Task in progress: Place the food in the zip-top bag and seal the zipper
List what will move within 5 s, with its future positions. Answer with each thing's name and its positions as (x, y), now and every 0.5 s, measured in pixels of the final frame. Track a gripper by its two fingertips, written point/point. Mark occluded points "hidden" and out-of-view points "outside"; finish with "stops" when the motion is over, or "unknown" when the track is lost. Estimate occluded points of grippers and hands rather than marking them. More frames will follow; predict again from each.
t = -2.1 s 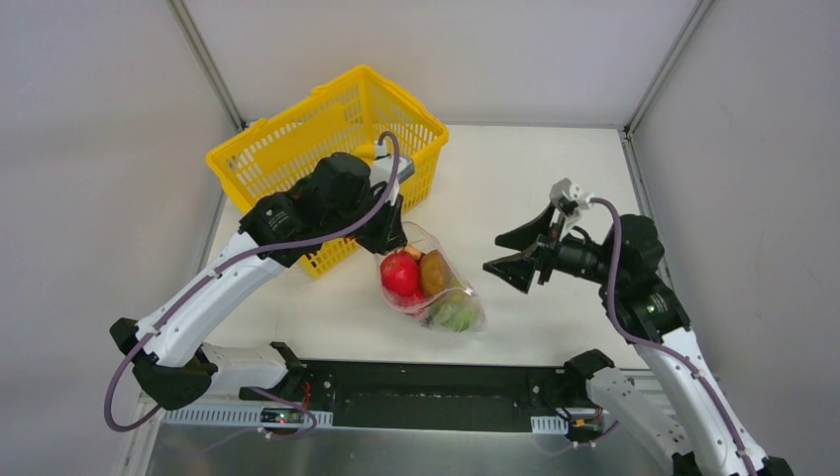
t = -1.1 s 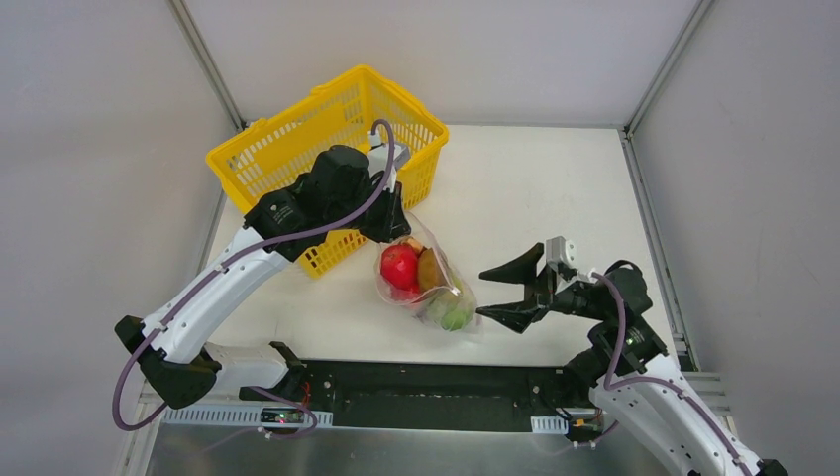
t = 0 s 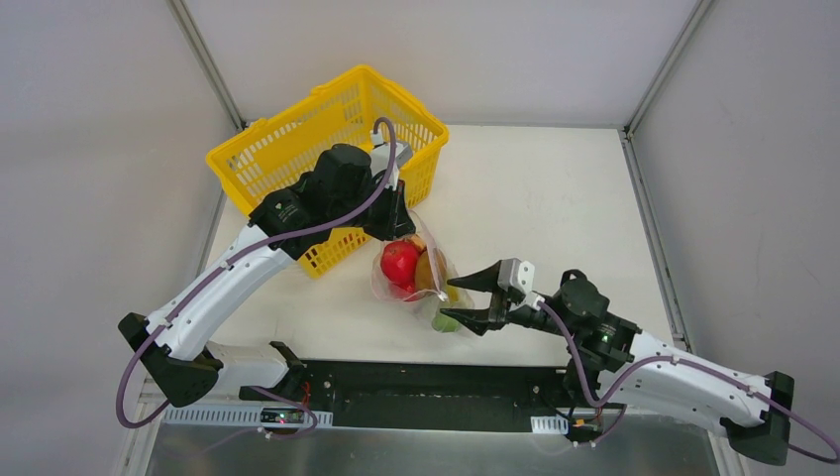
robot's left gripper: (416, 227)/(416, 227) (415, 227)/(415, 227) (404, 232)/(404, 232) (384, 250)/(384, 250) (368, 243)/(384, 256) (367, 202)/(394, 228) (454, 202)/(467, 234) (464, 214)/(468, 230) (468, 226)/(468, 227) (467, 235)/(467, 236) (466, 238)/(467, 239)
robot's right gripper: (440, 308)/(446, 282) (441, 289)/(443, 282) (455, 269)/(455, 269) (472, 253)/(472, 253) (471, 238)/(471, 238) (466, 234)/(466, 234) (463, 237)/(463, 237) (464, 236)/(464, 236) (465, 236)/(465, 236) (462, 244)/(467, 235) (457, 243)/(457, 243)

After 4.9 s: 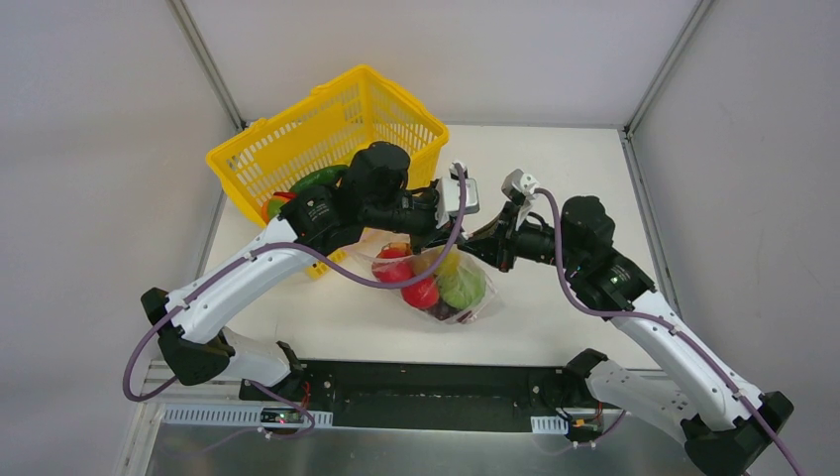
clear zip-top bag filled with toy food: (432, 275) (434, 276) (438, 281) (440, 280) (443, 280) (448, 276) (463, 266) (466, 263) (486, 240) (488, 228) (442, 295)
robot's left gripper: (467, 238)/(467, 239) (460, 241)/(460, 242) (435, 249)/(435, 250) (449, 245)/(449, 246) (452, 247)/(452, 248) (435, 246)/(435, 247) (405, 250)/(405, 251) (391, 250)/(391, 250) (377, 224)/(405, 261) (353, 215)/(388, 246) (346, 213)/(385, 237)
robot's right gripper: (458, 243)/(458, 242) (462, 241)/(462, 241) (467, 241)/(467, 241) (456, 263)/(467, 233) (460, 246)/(460, 244) (471, 237)/(471, 237) (487, 222)/(487, 222) (493, 218)/(494, 218) (498, 203)/(498, 203) (492, 190)/(492, 190) (454, 292)/(466, 250)

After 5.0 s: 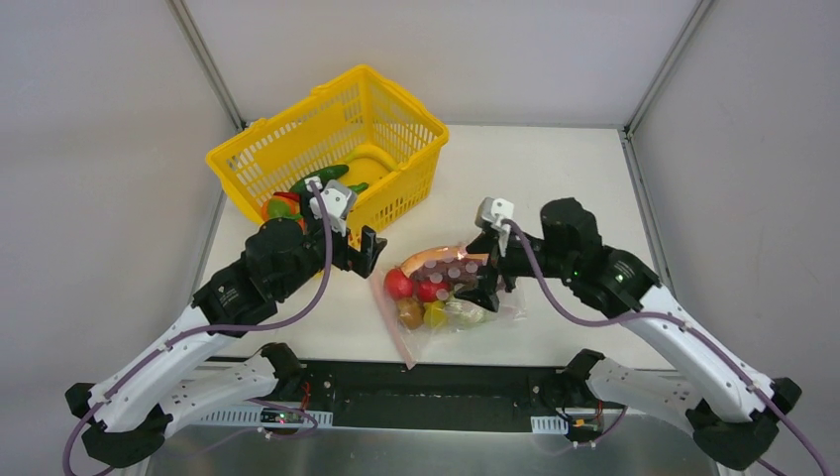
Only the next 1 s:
robot's left gripper: (346, 213)/(385, 237) (346, 214)/(385, 236) (287, 201)/(331, 196)
robot's right gripper: (455, 291)/(466, 250) (498, 209)/(538, 204) (541, 185)/(573, 200)

